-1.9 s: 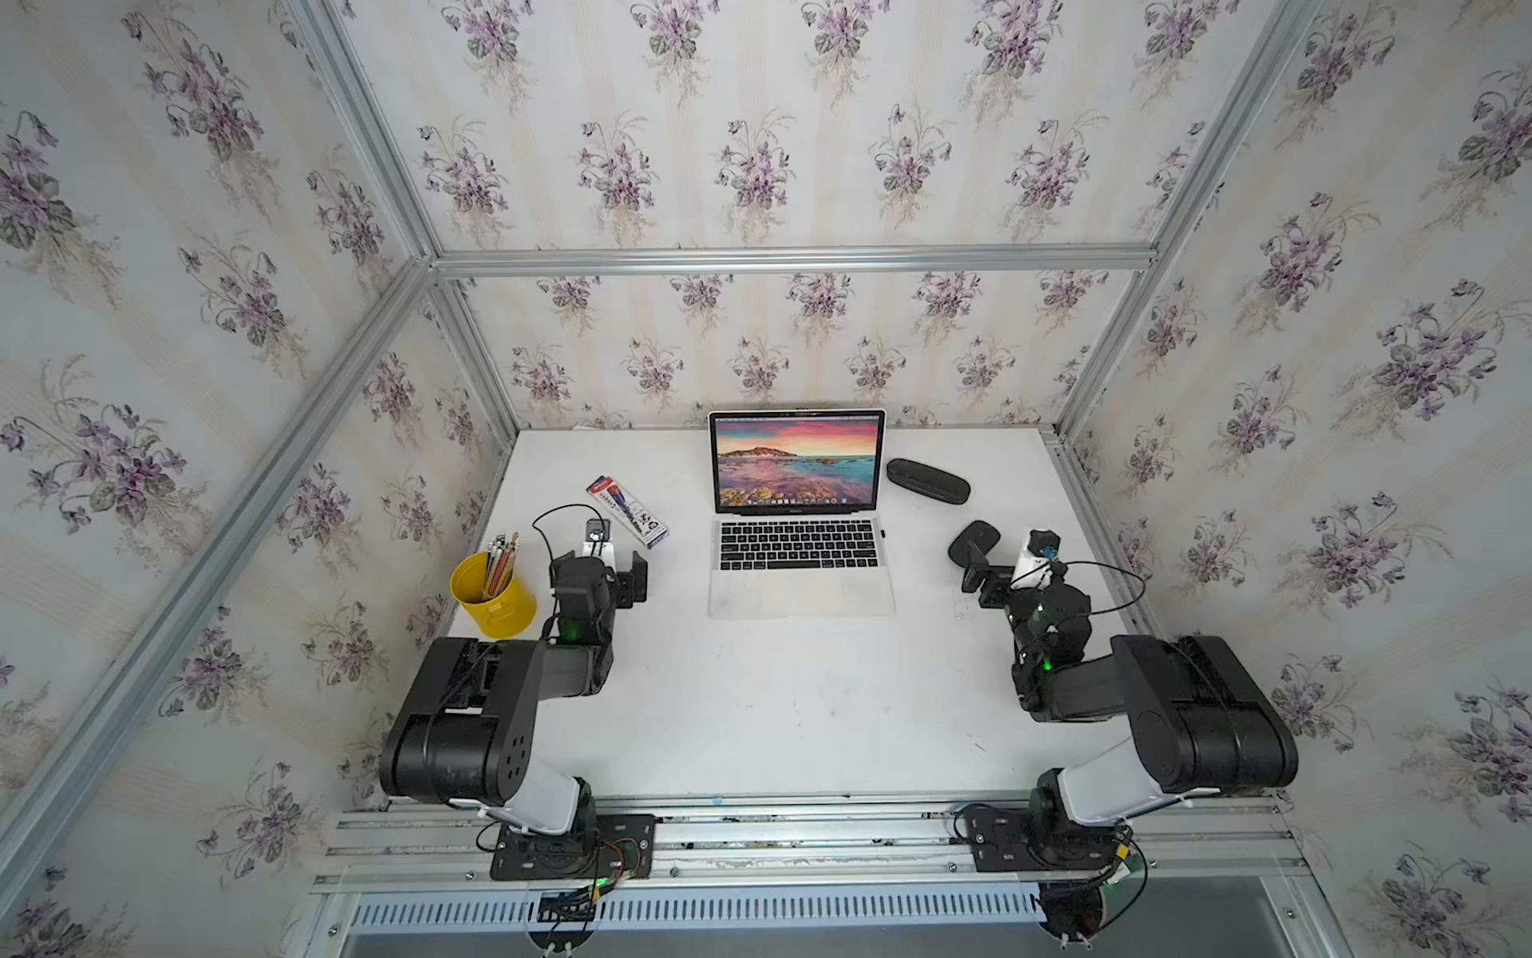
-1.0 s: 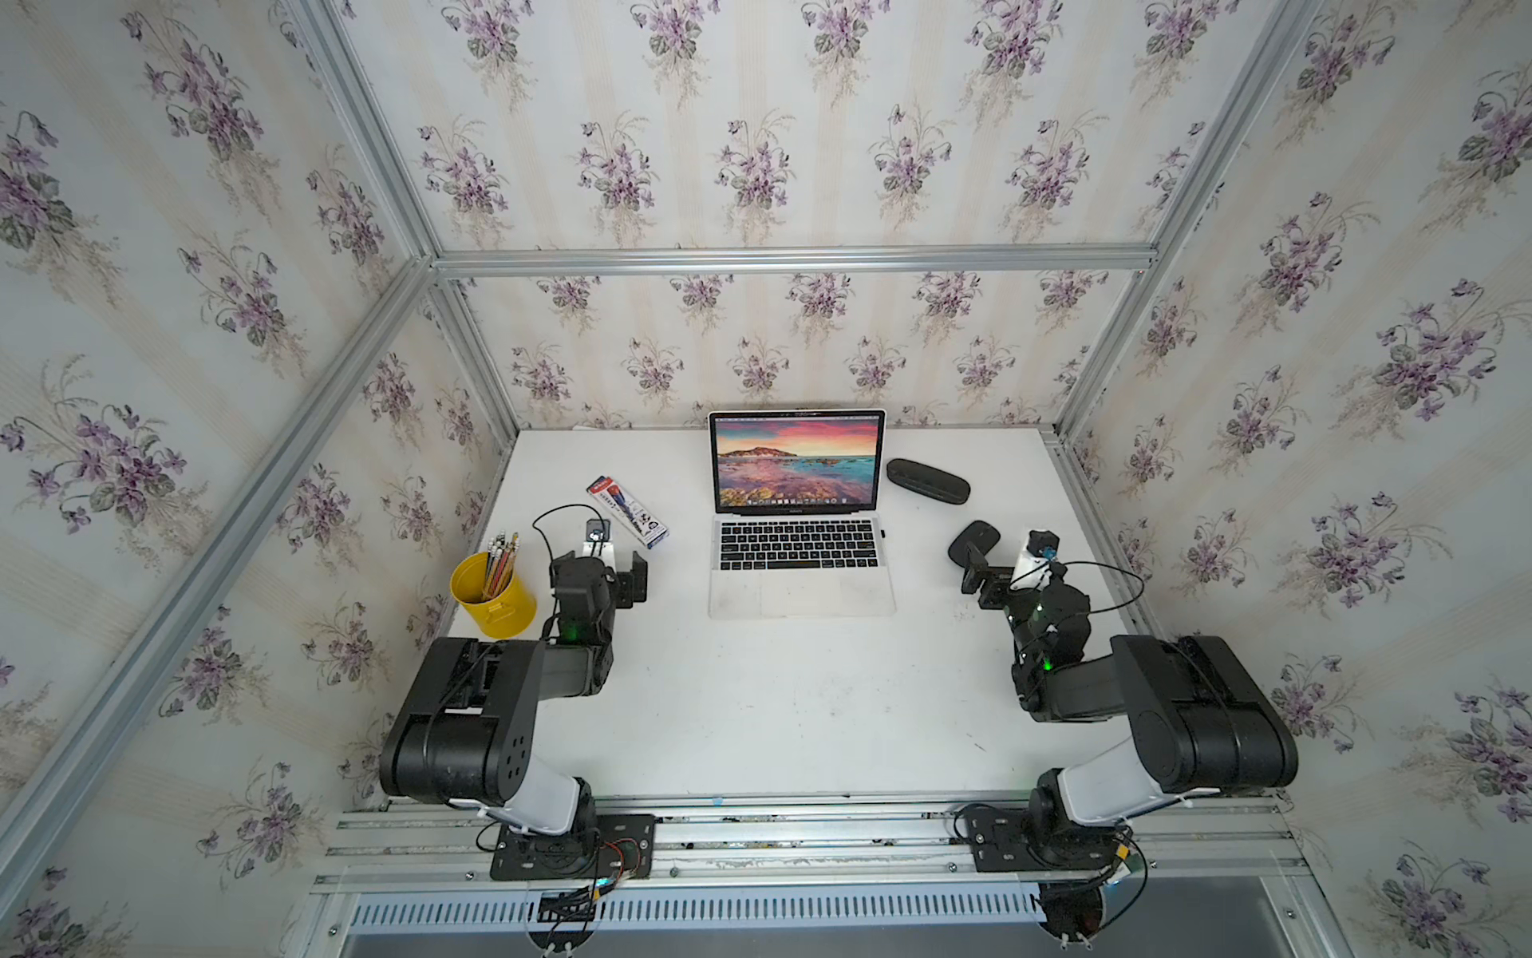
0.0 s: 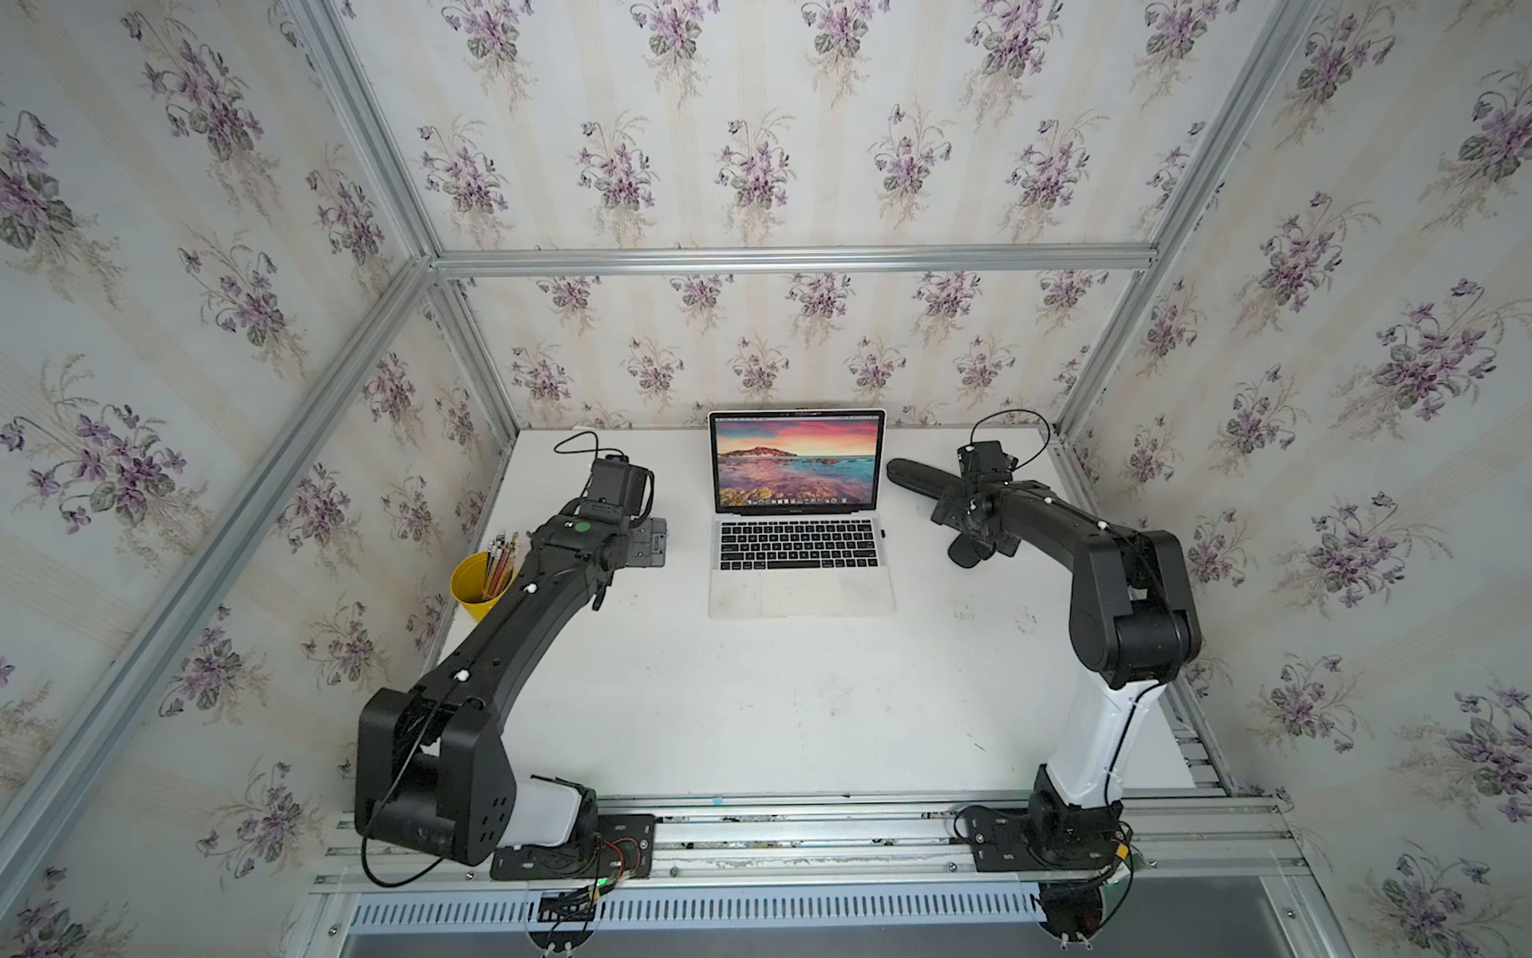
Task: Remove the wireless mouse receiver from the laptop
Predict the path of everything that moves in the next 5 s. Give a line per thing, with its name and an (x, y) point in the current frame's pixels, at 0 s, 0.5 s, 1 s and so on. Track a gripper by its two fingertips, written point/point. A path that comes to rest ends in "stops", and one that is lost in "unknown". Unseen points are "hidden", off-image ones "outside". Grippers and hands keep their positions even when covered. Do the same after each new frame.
black wireless mouse: (974, 544) (974, 544) (974, 544) (932, 540) (857, 546) (816, 558) (812, 560) (809, 560) (805, 561) (796, 564) (789, 565)
robot's left gripper: (586, 537)/(648, 539) (606, 544)/(665, 555) (616, 546)/(673, 560) (647, 541)/(706, 556) (729, 561)/(780, 569) (764, 564)/(807, 557) (790, 564)/(818, 553) (812, 554)/(820, 550) (816, 557)/(824, 553) (802, 560)/(813, 555) (794, 559)/(805, 553)
robot's right gripper: (949, 514)/(1000, 536) (946, 533)/(996, 558) (962, 538)/(986, 550) (929, 531)/(960, 540) (840, 553)/(868, 539) (801, 575)/(824, 552) (799, 579)/(822, 555) (799, 582)/(821, 558) (799, 586)/(825, 559) (782, 604)/(812, 570) (785, 597)/(813, 570)

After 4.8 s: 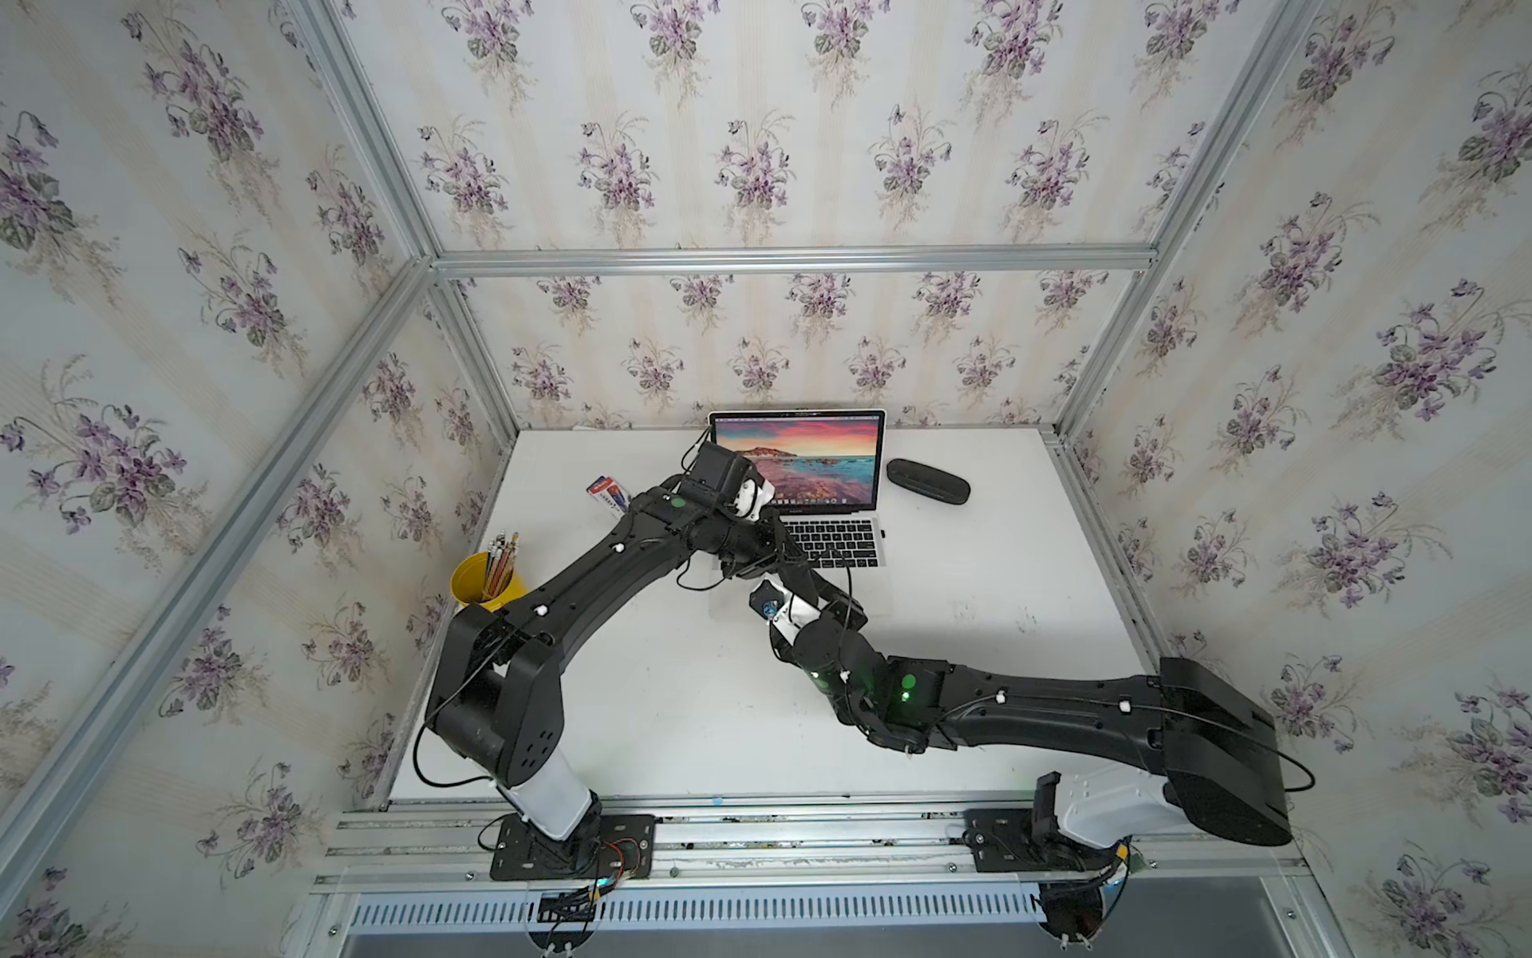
black wireless mouse: (790, 565) (788, 565) (786, 565) (788, 578) (794, 617) (788, 676) (779, 689) (771, 702) stops
robot's left gripper: (795, 563)/(805, 557) (795, 561)/(805, 555) (795, 557)/(805, 550) (784, 563)/(806, 549) (701, 546)/(757, 543) (606, 546)/(675, 545) (622, 555)/(689, 558) (628, 570)/(694, 573) (636, 575)/(700, 578) (669, 563)/(727, 567) (680, 593)/(734, 593)
robot's right gripper: (782, 599)/(812, 570) (787, 593)/(810, 571) (798, 581)/(810, 571) (799, 578)/(810, 569) (784, 619)/(794, 606) (794, 695)/(799, 684) (779, 706)/(782, 699) (779, 712)/(790, 692) (798, 678)/(821, 655) (813, 594)/(843, 570) (863, 504)/(893, 480)

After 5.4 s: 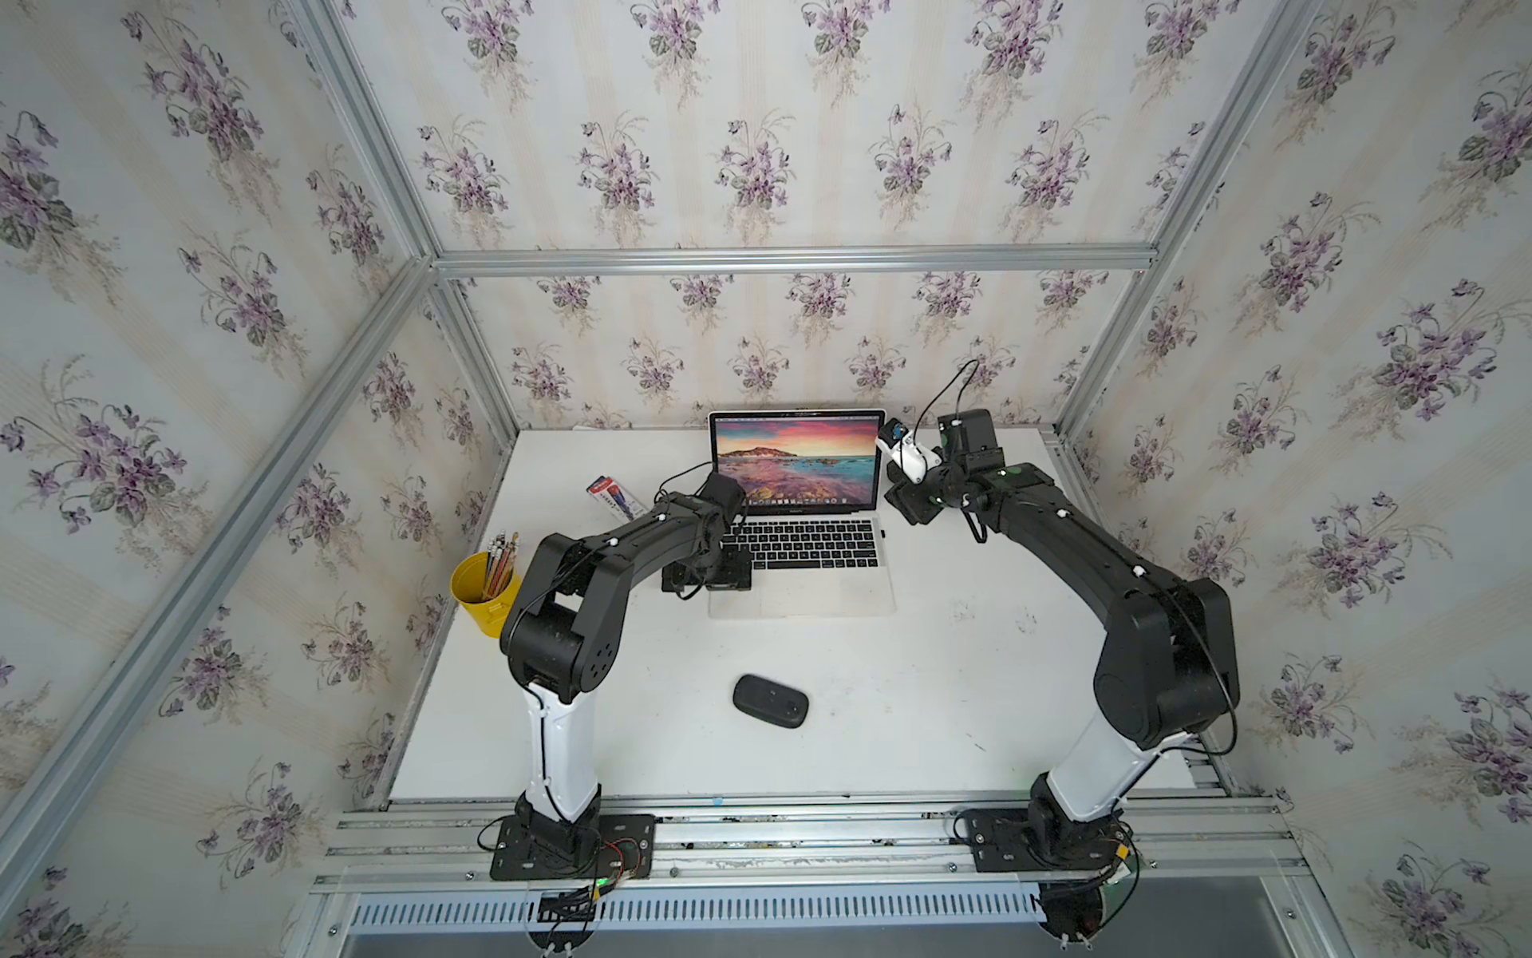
small USB mouse receiver: (883, 532) (883, 532) (883, 532) (883, 532) (883, 532) (883, 532) (910, 539) (914, 556) hidden hidden hidden
robot's left gripper: (685, 590)/(738, 589) (686, 594)/(739, 589) (683, 594)/(736, 589) (683, 593)/(736, 589) (681, 594)/(734, 590) (681, 594)/(735, 590) (680, 595)/(733, 591) (679, 574)/(736, 576) (624, 560)/(687, 553) (590, 570)/(655, 558) (593, 569)/(657, 559)
robot's right gripper: (887, 497)/(914, 470) (904, 541)/(908, 515) (901, 550)/(899, 526) (886, 551)/(883, 531) (882, 548)/(881, 538) (884, 546)/(883, 540) (923, 547)/(923, 541) (919, 558)/(920, 550) (843, 630)/(845, 621) (810, 679)/(813, 669) (805, 705)/(807, 695)

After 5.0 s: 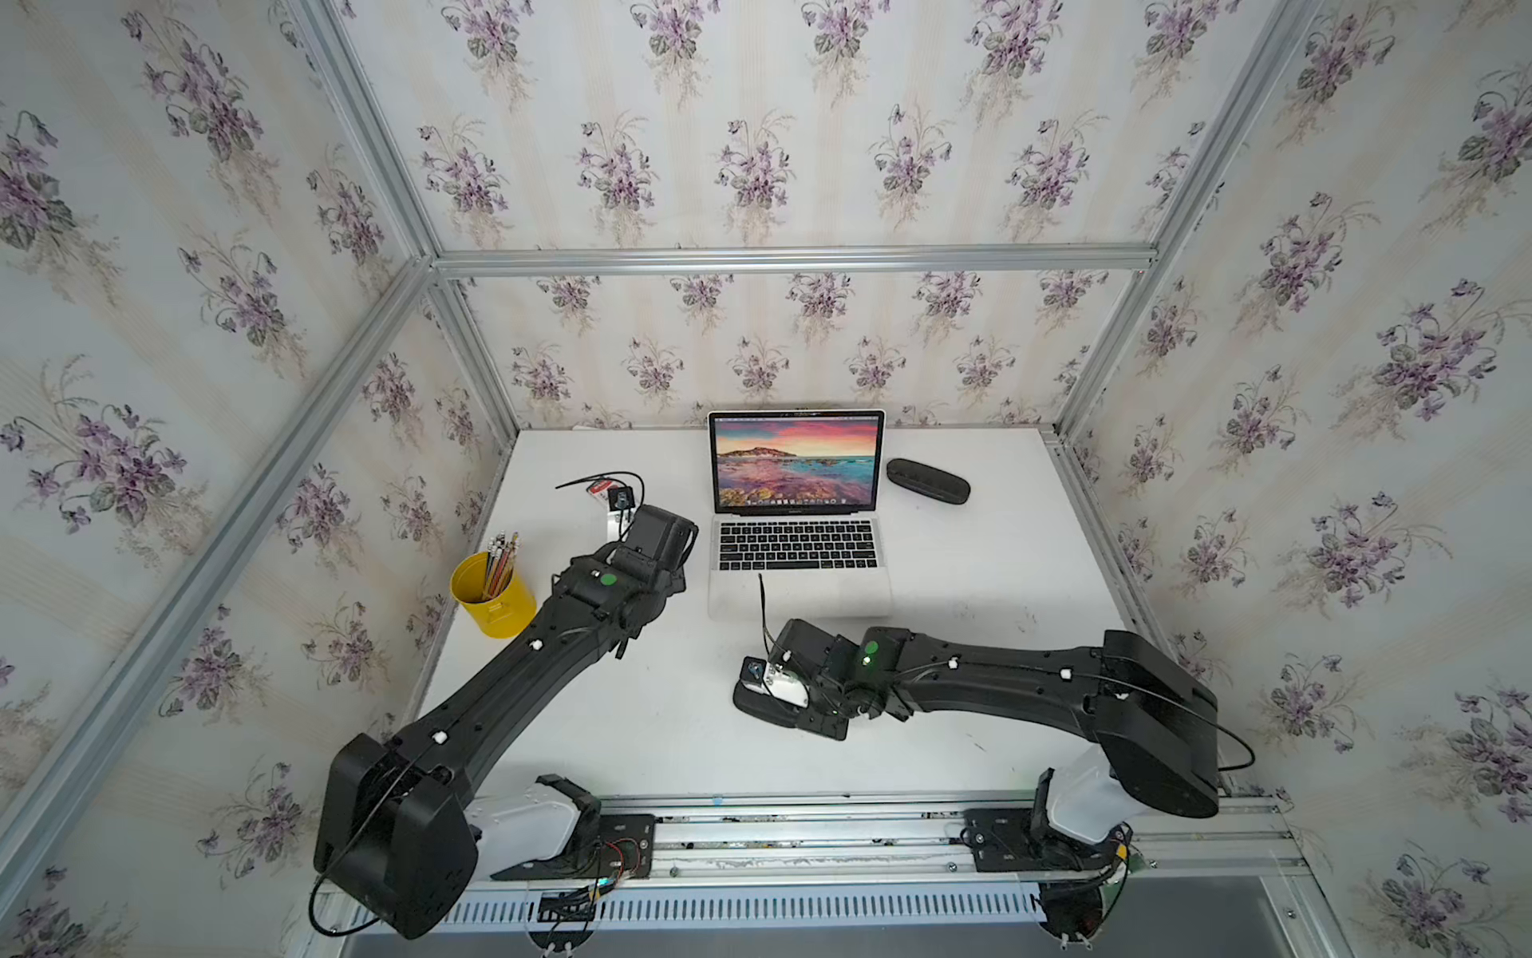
robot's left gripper: (593, 569)/(657, 559) (592, 571)/(656, 561) (591, 572)/(655, 562) (591, 572)/(655, 563) (592, 572)/(655, 564) (592, 573)/(655, 564) (598, 569)/(661, 562) (674, 542)/(731, 557) (777, 583)/(787, 652) (766, 656)/(748, 717) (769, 667)/(750, 725)
robot's right gripper: (805, 705)/(807, 695) (800, 710)/(802, 700) (802, 712)/(804, 703) (802, 710)/(804, 701) (801, 708)/(803, 697) (800, 711)/(803, 692) (795, 704)/(803, 666) (816, 693)/(855, 633) (869, 610)/(924, 580) (865, 622)/(914, 594) (863, 624)/(911, 598)

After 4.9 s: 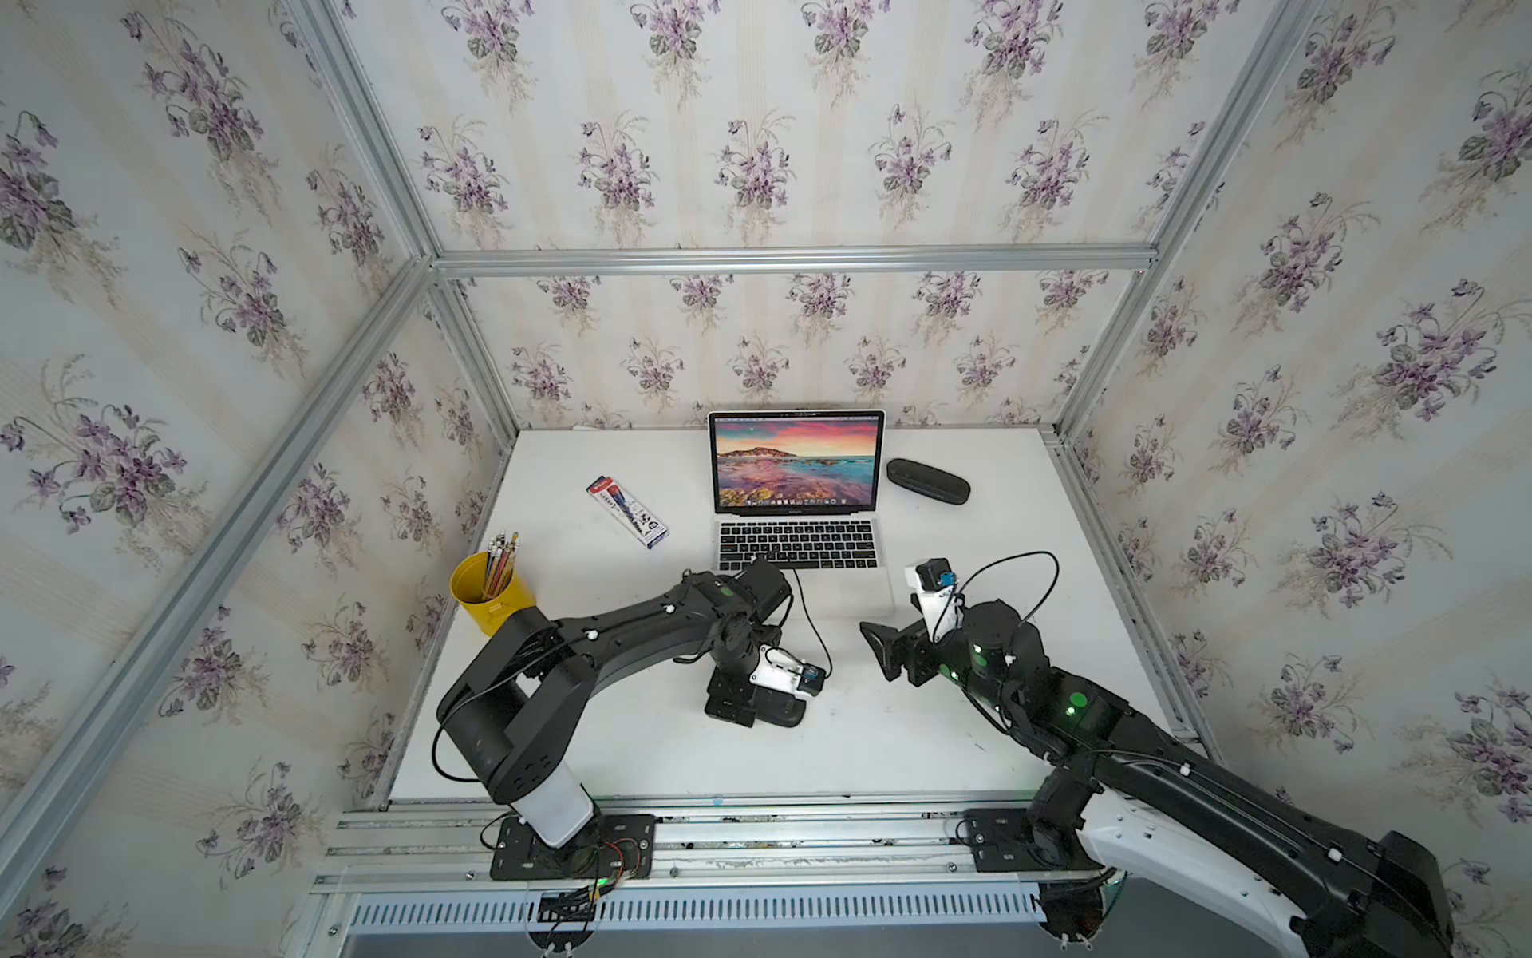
black wireless mouse: (768, 702) (766, 704) (778, 689) (805, 668) (819, 673) (827, 672) (832, 669) (837, 668) (838, 668) (836, 663) (831, 653)
robot's left gripper: (769, 666)/(750, 724) (769, 675)/(751, 725) (772, 676)/(761, 709) (798, 650)/(800, 683) (807, 663)/(813, 695) (815, 659)/(822, 691) (824, 658)/(830, 690) (828, 658)/(835, 691) (828, 659)/(836, 691) (830, 659)/(838, 692) (820, 647)/(830, 679)
robot's right gripper: (863, 624)/(912, 598) (862, 624)/(910, 597) (870, 621)/(917, 599) (887, 663)/(915, 657) (877, 678)/(892, 677) (864, 677)/(872, 675) (864, 665)/(870, 664) (866, 658)/(871, 657) (864, 657)/(869, 656) (871, 657)/(885, 655) (883, 617)/(908, 609)

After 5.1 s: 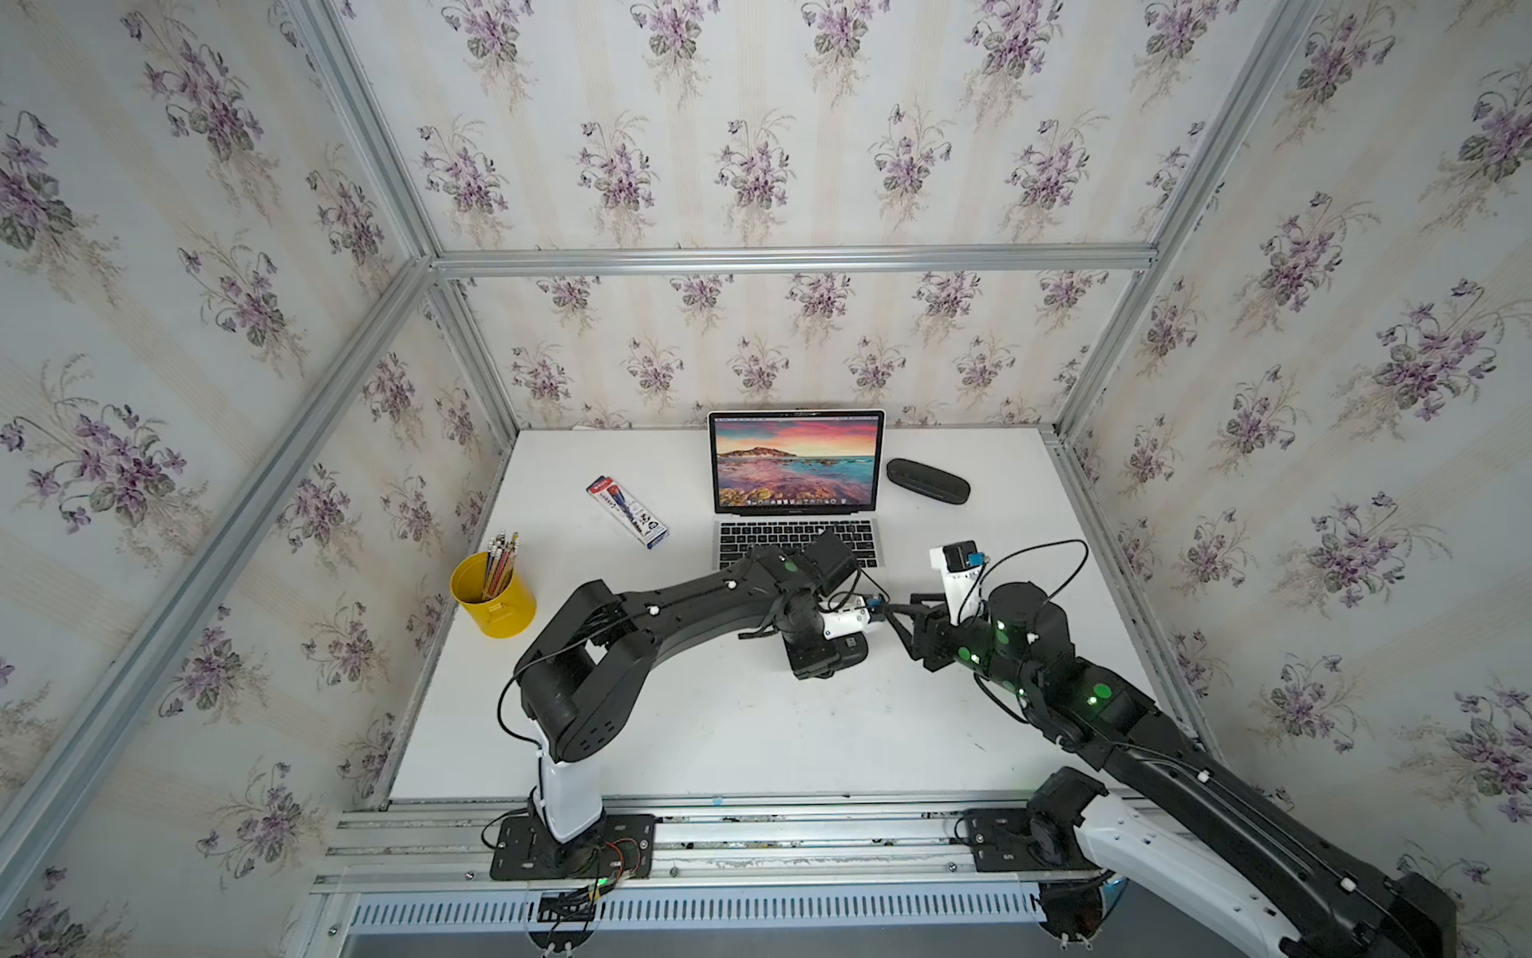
black wireless mouse: (831, 651) (823, 630) (828, 620) (838, 618) stops
robot's left gripper: (818, 642)/(829, 674) (810, 621)/(821, 653) (816, 609)/(825, 642) (825, 610)/(834, 642) (830, 610)/(838, 643) (835, 608)/(842, 643) (836, 612)/(843, 647) (835, 615)/(841, 650) (837, 616)/(843, 651) (844, 604)/(849, 668) (824, 580)/(828, 651)
robot's right gripper: (886, 607)/(912, 598) (894, 630)/(917, 592) (882, 640)/(895, 601) (871, 644)/(882, 606) (864, 629)/(871, 599) (861, 628)/(866, 605) (860, 626)/(864, 606) (861, 625)/(863, 611) (863, 623)/(864, 610) (860, 616)/(863, 603) (871, 619)/(876, 606)

